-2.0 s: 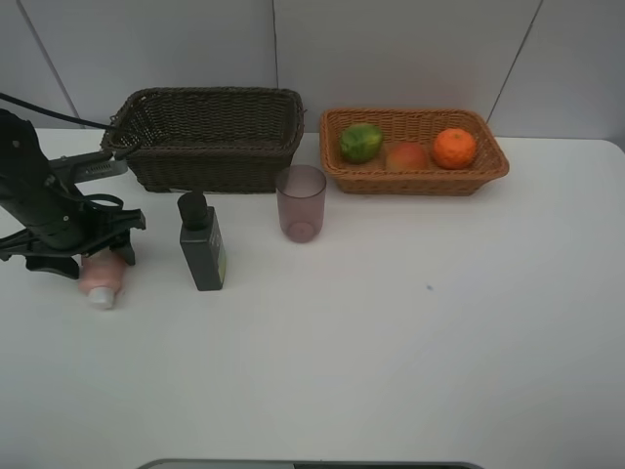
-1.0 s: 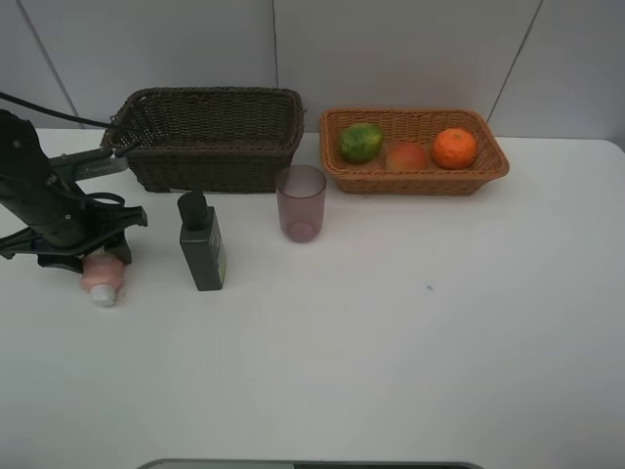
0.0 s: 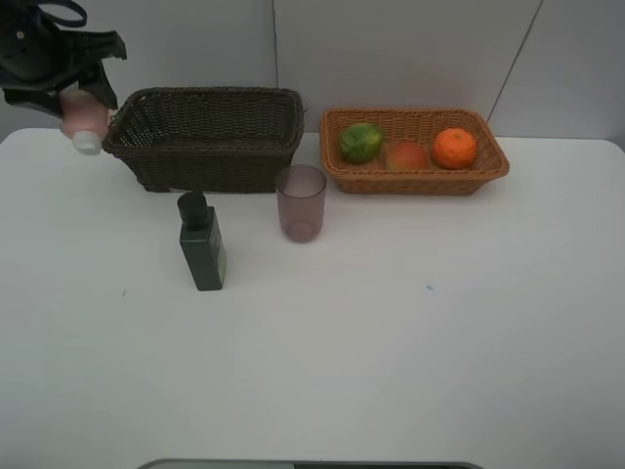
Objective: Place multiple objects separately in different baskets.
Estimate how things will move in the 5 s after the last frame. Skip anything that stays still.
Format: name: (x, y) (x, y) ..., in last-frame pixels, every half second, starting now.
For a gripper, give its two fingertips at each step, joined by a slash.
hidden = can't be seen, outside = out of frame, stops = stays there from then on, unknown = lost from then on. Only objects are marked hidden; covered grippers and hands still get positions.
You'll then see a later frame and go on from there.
pink bottle with white cap: (84, 115) (129, 74) (163, 98) (173, 124) (178, 138) (179, 141) (179, 141) (179, 141) (179, 141) hidden hidden
black robot gripper: (63, 118)/(116, 108) (111, 76)/(155, 67) (146, 97)/(185, 90) (158, 123)/(194, 116) (149, 124)/(203, 114) (154, 118)/(210, 108) (184, 146)/(241, 136) (186, 158)/(254, 157) (162, 177)/(238, 181) (150, 204)/(226, 205) (162, 220)/(234, 218)

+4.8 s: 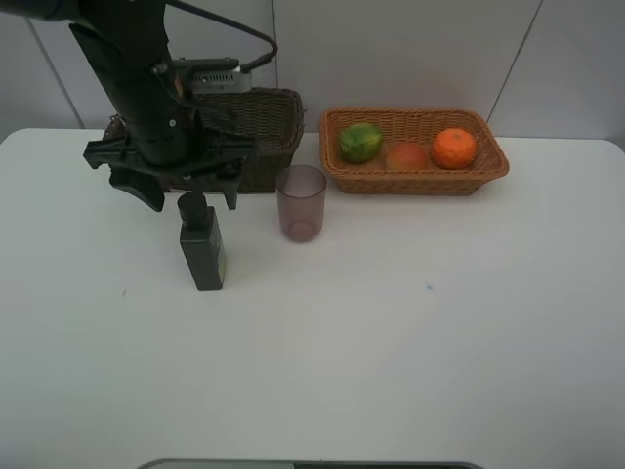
dark green rectangular bottle: (202, 243) (202, 243) (202, 243) (205, 244) (207, 244) (206, 239) (196, 154) (187, 65) (207, 90) (224, 116) (226, 120)
black robot gripper: (159, 211)/(232, 209) (164, 231)/(235, 229) (172, 243)/(234, 241) (185, 244)/(229, 241) (190, 244)/(227, 241) (189, 239)/(225, 236) (174, 149)/(214, 146) (163, 60)/(206, 55) (187, 89)/(222, 83) (208, 119)/(238, 111) (210, 123)/(240, 115)

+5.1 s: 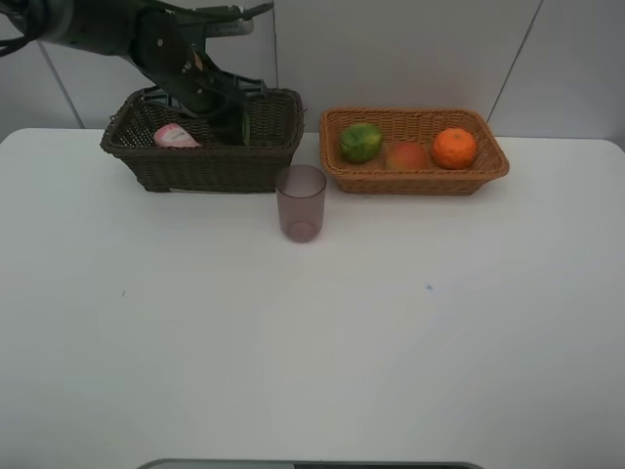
dark green rectangular bottle: (226, 120) (224, 124) (204, 129) stops
black robot gripper: (210, 123)/(240, 115) (199, 121)/(248, 112) (171, 83)/(229, 81) (173, 113)/(234, 110) (192, 152)/(256, 148) (218, 172)/(280, 166) (235, 186)/(297, 179) (245, 194)/(307, 184) (251, 208)/(309, 199) (254, 215)/(309, 205) (256, 217)/(307, 207)

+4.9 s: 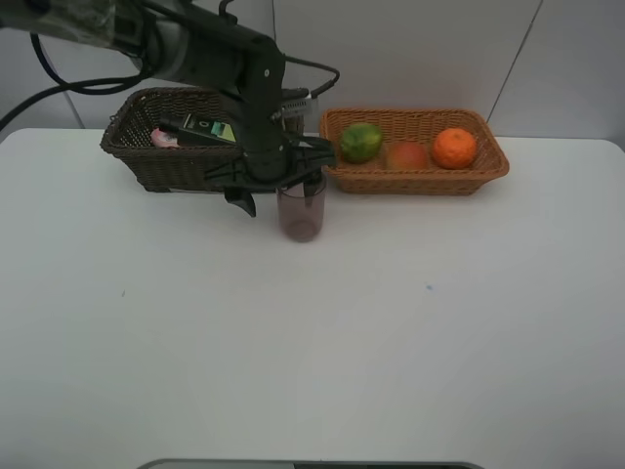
translucent purple cup: (301, 202) (302, 203) (304, 192) (305, 180) (306, 158) (271, 113) (238, 75) (237, 88) (243, 111) (252, 123) (255, 125)
black robot gripper: (254, 217)/(309, 206) (270, 218)/(298, 212) (275, 207)/(295, 202) (279, 196)/(293, 191) (281, 173)/(289, 170) (244, 122)/(252, 119) (213, 81)/(221, 78) (215, 92)/(222, 90) (222, 114)/(229, 111) (231, 123)/(239, 120) (225, 124)/(249, 116)

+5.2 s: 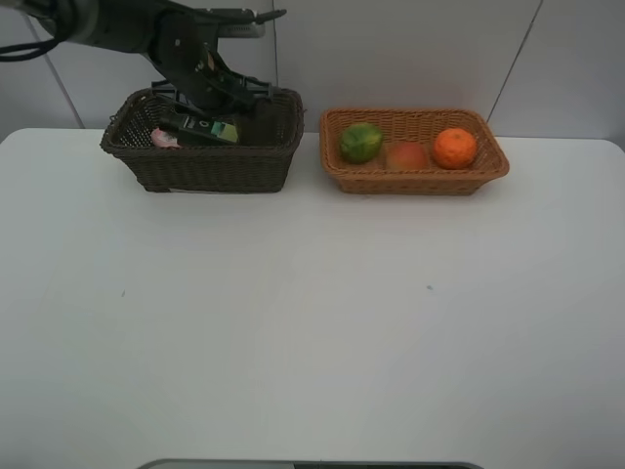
black robot gripper: (217, 124)/(258, 111) (161, 68)/(216, 67) outside outside outside outside outside outside outside outside outside

